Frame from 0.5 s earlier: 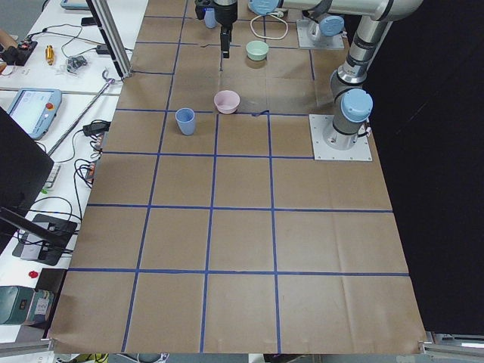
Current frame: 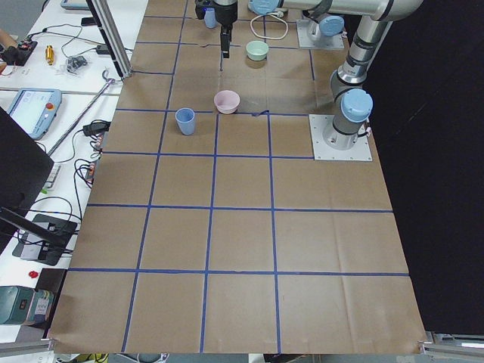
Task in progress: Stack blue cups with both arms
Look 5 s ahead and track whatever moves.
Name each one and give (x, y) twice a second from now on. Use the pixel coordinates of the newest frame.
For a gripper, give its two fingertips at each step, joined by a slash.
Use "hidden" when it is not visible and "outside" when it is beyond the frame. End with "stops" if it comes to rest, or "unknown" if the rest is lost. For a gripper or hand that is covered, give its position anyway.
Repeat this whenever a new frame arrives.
blue cup: (185, 122) (185, 122) (185, 122) (185, 122) (185, 122) (185, 122) (184, 114) (182, 105) (188, 76) (190, 71) (192, 67)
right gripper: (226, 58)/(225, 54) (213, 68)/(213, 63) (201, 77)/(200, 72) (193, 89)/(193, 84) (190, 102)/(189, 97) (186, 116)/(186, 110) (184, 110)/(184, 106) (182, 99)/(182, 96) (188, 70)/(188, 67) (192, 65)/(192, 62) (195, 61)/(196, 57)

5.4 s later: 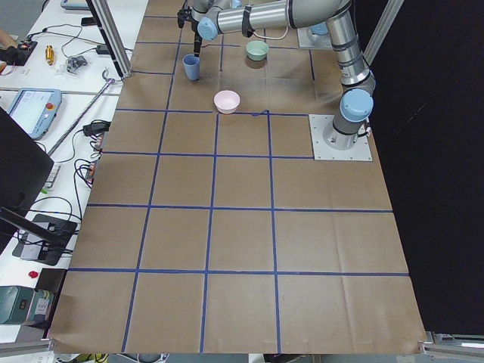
blue cup: hidden hidden (207, 11) (202, 20) (194, 36) (192, 45) (191, 52) (191, 54) stops
right gripper: (197, 57)/(197, 52) (204, 49)/(204, 45) (215, 50)/(215, 45) (224, 53)/(224, 49) (230, 56)/(230, 51) stops
left gripper: outside outside (209, 4)/(209, 2) (204, 12)/(204, 10) (197, 28)/(197, 26) (194, 37)/(194, 34) (193, 43)/(192, 40) outside outside outside outside

